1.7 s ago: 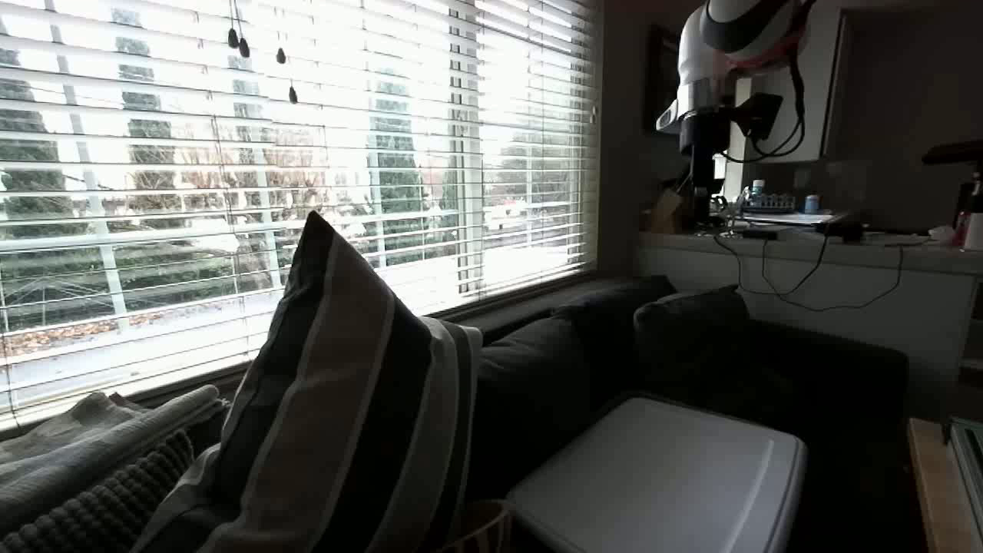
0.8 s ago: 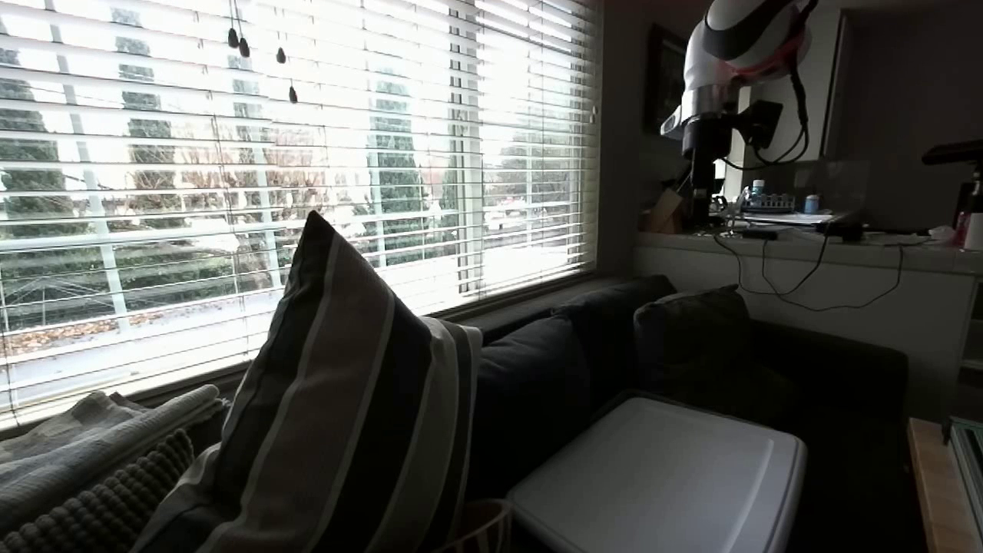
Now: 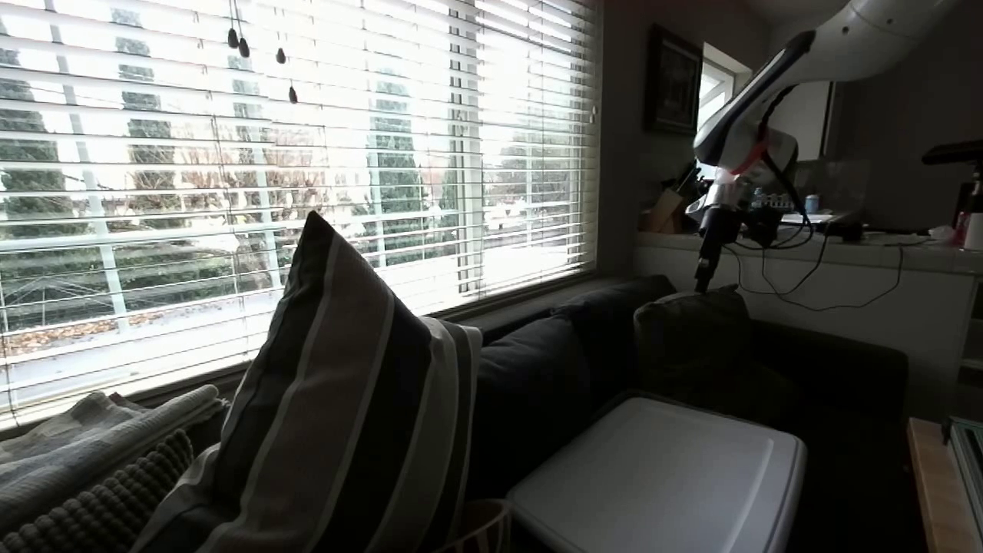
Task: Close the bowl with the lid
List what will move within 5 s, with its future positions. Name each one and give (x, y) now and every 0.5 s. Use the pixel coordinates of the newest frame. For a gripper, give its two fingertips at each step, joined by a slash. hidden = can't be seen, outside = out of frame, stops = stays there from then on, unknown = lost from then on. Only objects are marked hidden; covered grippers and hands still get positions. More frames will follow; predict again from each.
gripper: (702, 292)/(702, 280) (707, 343)/(702, 329) (712, 361)/(705, 346) (711, 360)/(704, 344) (719, 369)/(708, 354) (733, 389)/(717, 378) (733, 404)/(717, 397) (735, 415)/(721, 411) (742, 421)/(728, 418) (741, 422)/(725, 420) (734, 426)/(718, 424)

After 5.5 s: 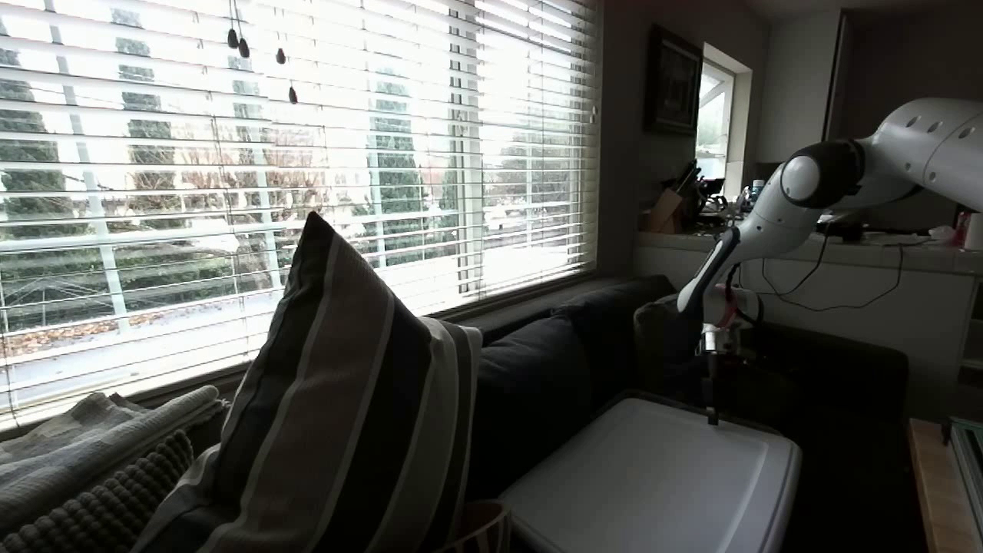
white plastic lid: (667, 484) (665, 484) (664, 483) (664, 482) (668, 472) (672, 465) (674, 465) (673, 469) stops
gripper: (729, 427)/(717, 424) (727, 428)/(717, 421) (721, 435)/(709, 423) (714, 432)/(708, 424) (710, 412)/(708, 407) (717, 398)/(715, 392) (716, 400)/(713, 395) (721, 402)/(710, 390) (725, 392)/(705, 378) (731, 387)/(700, 375) (732, 385)/(698, 374)

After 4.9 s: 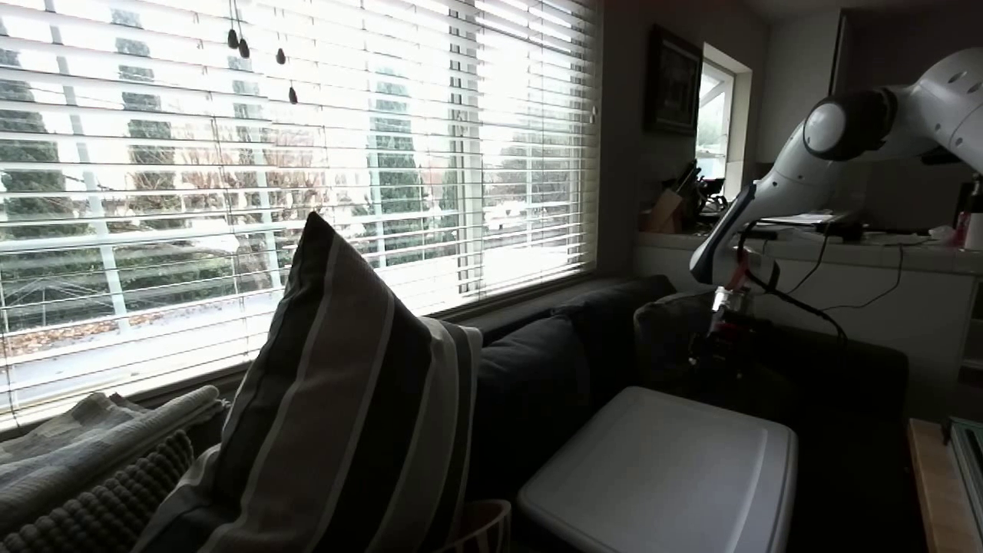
gripper: (732, 385)/(697, 375) (728, 382)/(693, 372) (695, 374)/(659, 366) (689, 378)/(653, 377) (691, 390)/(656, 391) (678, 396)/(645, 397) (678, 398)/(645, 398) (671, 396)/(638, 392) (667, 401)/(634, 396) (665, 410)/(633, 404) (665, 411)/(633, 405)

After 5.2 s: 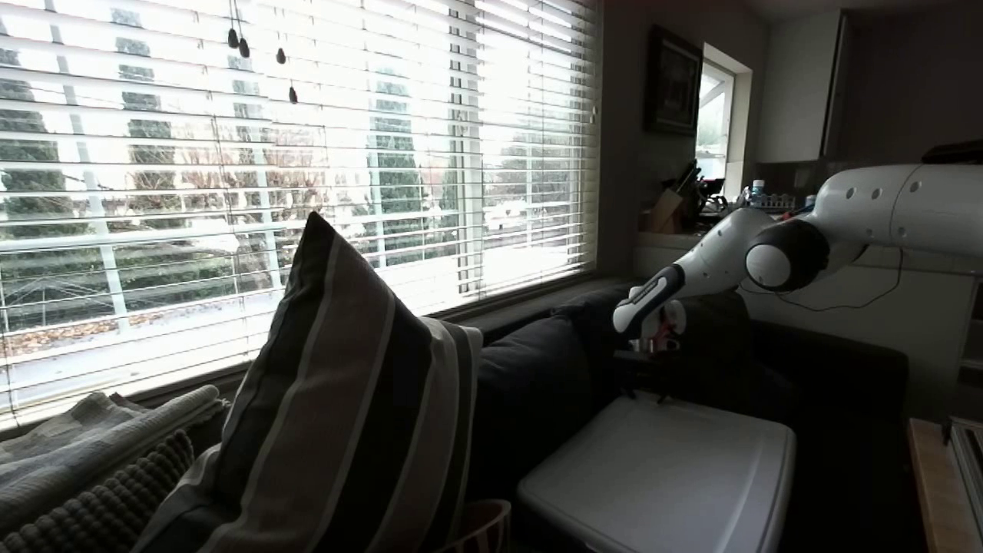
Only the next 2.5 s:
gripper: (665, 411)/(633, 406) (664, 409)/(633, 405) (675, 399)/(642, 397) (682, 380)/(649, 380) (688, 365)/(659, 372) (713, 355)/(693, 370)

